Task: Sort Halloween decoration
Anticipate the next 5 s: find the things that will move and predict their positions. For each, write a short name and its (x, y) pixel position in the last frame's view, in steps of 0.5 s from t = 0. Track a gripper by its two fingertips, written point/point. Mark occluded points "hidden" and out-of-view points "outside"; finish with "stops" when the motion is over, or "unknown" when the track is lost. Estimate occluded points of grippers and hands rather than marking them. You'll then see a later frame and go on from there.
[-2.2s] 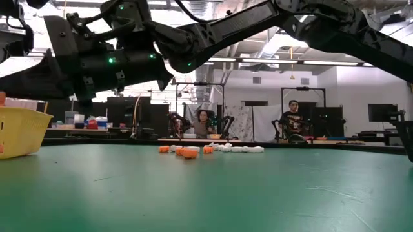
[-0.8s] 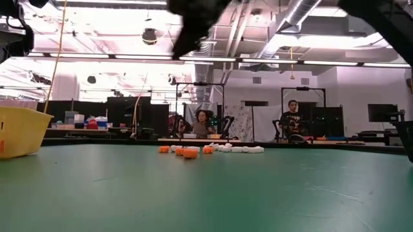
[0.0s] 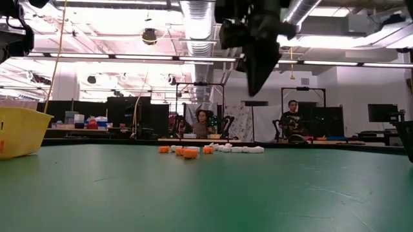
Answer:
orange Halloween decoration: (208, 150) (208, 150) (208, 150) (208, 150) (208, 150) (204, 150) (197, 139) (150, 88) (100, 40) (33, 39) (14, 57)
robot's right gripper: (251, 93)/(248, 96) (215, 139)/(213, 139) (203, 128)/(203, 127) (202, 146)/(203, 143) (207, 158)/(208, 155) (211, 158)/(211, 157) (208, 147)/(208, 147) (147, 76)/(147, 76) (107, 36)/(107, 36) (37, 38)/(37, 39) (23, 64)/(25, 66)

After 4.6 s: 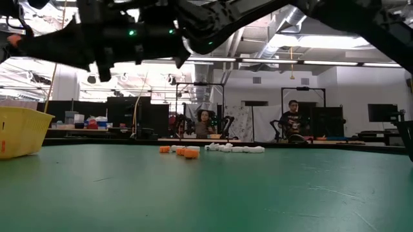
orange Halloween decoration: (15, 41) (14, 63) hidden hidden hidden hidden hidden hidden hidden hidden hidden
orange Halloween decoration: (164, 149) (164, 149) (164, 149) (164, 149) (164, 149) (164, 149) (164, 149) (164, 149) (161, 149) (159, 149) (141, 149)
robot's right gripper: (25, 44)/(25, 45) (22, 64)/(27, 69) (31, 66)/(41, 76) (146, 77)/(146, 81) (156, 114)/(153, 115) (163, 133)/(159, 130) (160, 135)/(156, 131) (170, 151)/(165, 147) (168, 150)/(165, 148) (167, 149)/(166, 149) (163, 146)/(163, 146)

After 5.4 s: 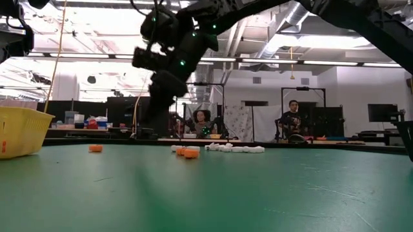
orange Halloween decoration: (96, 148) (96, 148) (96, 148) (96, 148) (96, 148) (96, 148) (96, 148) (87, 135) (43, 87) (6, 52) hidden
robot's right gripper: (141, 122)/(141, 122) (96, 82)/(103, 84) (96, 100)/(110, 103) (90, 132)/(105, 134) (92, 147)/(107, 147) (99, 148)/(108, 148) (104, 150)/(106, 150) (94, 137)/(94, 138) (51, 75)/(51, 75) (20, 56)/(21, 56) (18, 64)/(26, 70)

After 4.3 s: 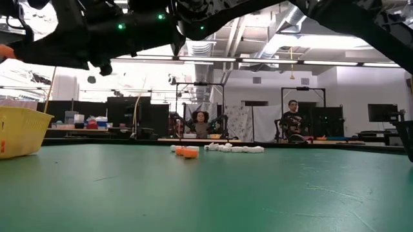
orange Halloween decoration: (182, 151) (182, 151) (182, 151) (182, 151) (182, 151) (182, 151) (182, 151) (182, 151) (182, 151) (183, 151) (175, 146)
robot's right gripper: (25, 54)/(26, 54) (19, 59)/(23, 62) (25, 60)/(37, 71) (181, 45)/(188, 52) (184, 75)/(202, 82) (173, 134)/(196, 137) (174, 134)/(193, 136) (174, 134)/(192, 136) (182, 153)/(199, 153) (181, 151)/(189, 152) (184, 152)/(185, 152)

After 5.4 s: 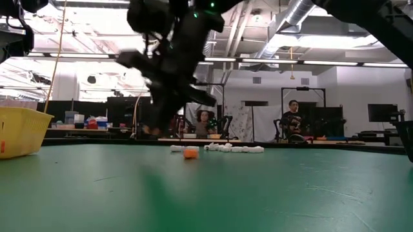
orange Halloween decoration: (151, 131) (91, 80) (31, 29) (14, 49) (16, 75) hidden hidden hidden hidden hidden hidden
robot's right gripper: (153, 130)/(153, 130) (80, 73)/(81, 73) (31, 17)/(31, 18) (17, 54)/(17, 54) (18, 77)/(20, 79) (16, 77)/(27, 85) (116, 57)/(120, 63) (174, 78)/(166, 79) (188, 137)/(176, 135) (196, 157)/(184, 155) (188, 156)/(187, 155)

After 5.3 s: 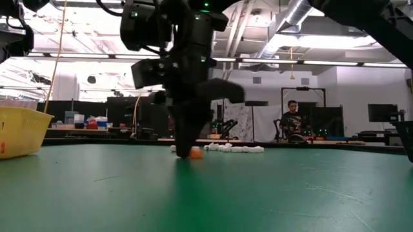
orange Halloween decoration: (193, 153) (95, 82) (25, 46) hidden hidden hidden hidden (3, 128) hidden hidden hidden
robot's right gripper: (181, 152)/(181, 152) (89, 77)/(89, 77) (17, 26)/(17, 27) outside outside outside outside outside (21, 65)/(31, 77) (164, 70)/(167, 75) (218, 98)/(227, 100)

